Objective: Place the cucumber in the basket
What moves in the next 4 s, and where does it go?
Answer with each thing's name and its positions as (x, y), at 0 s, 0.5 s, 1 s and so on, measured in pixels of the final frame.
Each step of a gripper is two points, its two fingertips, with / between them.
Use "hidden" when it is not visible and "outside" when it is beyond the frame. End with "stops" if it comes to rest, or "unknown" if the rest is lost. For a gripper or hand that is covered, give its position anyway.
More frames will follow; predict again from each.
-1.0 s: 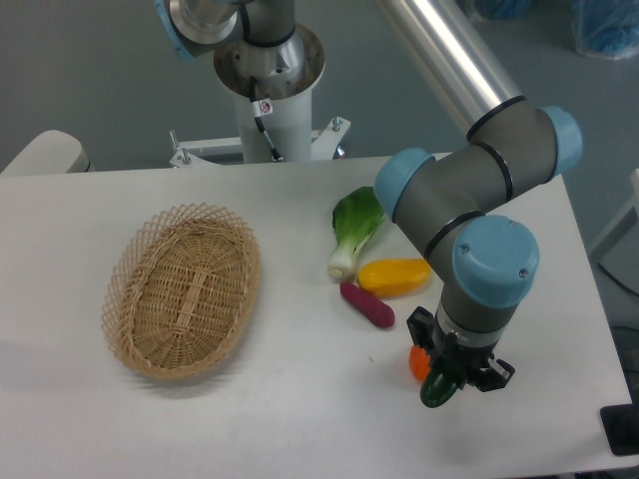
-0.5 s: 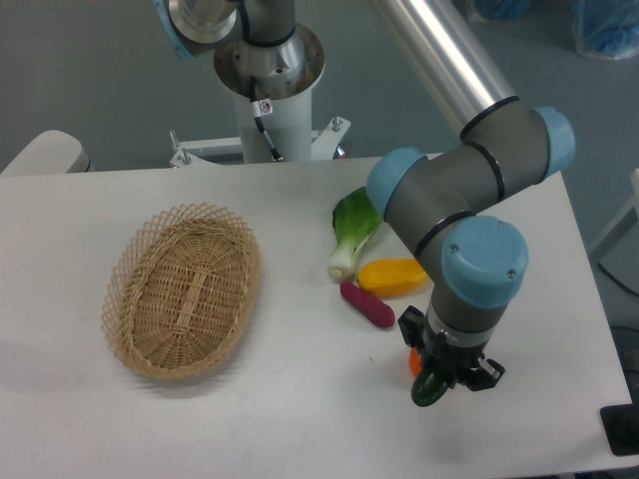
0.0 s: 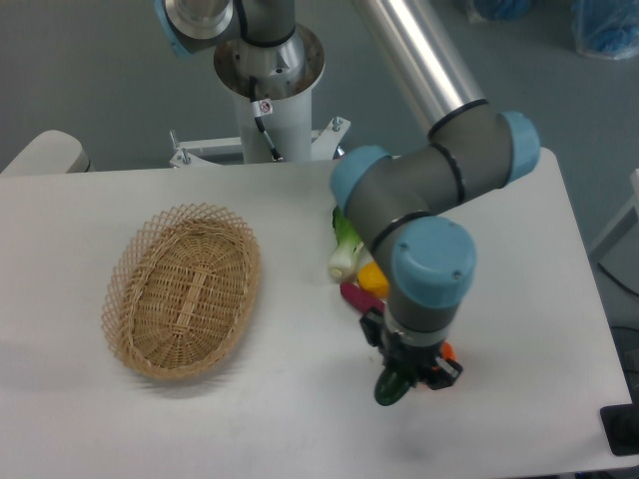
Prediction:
dark green cucumber: (410, 362) (324, 331) (277, 312) (230, 292) (197, 286) (194, 301) stops
gripper: (415, 376)/(397, 363) (334, 350)/(319, 337) (256, 302)/(244, 288) (212, 289)/(200, 274) (195, 310)/(179, 295) (199, 328)/(162, 292) (248, 345)/(204, 312) (338, 360)/(295, 321) (427, 382)/(384, 335)

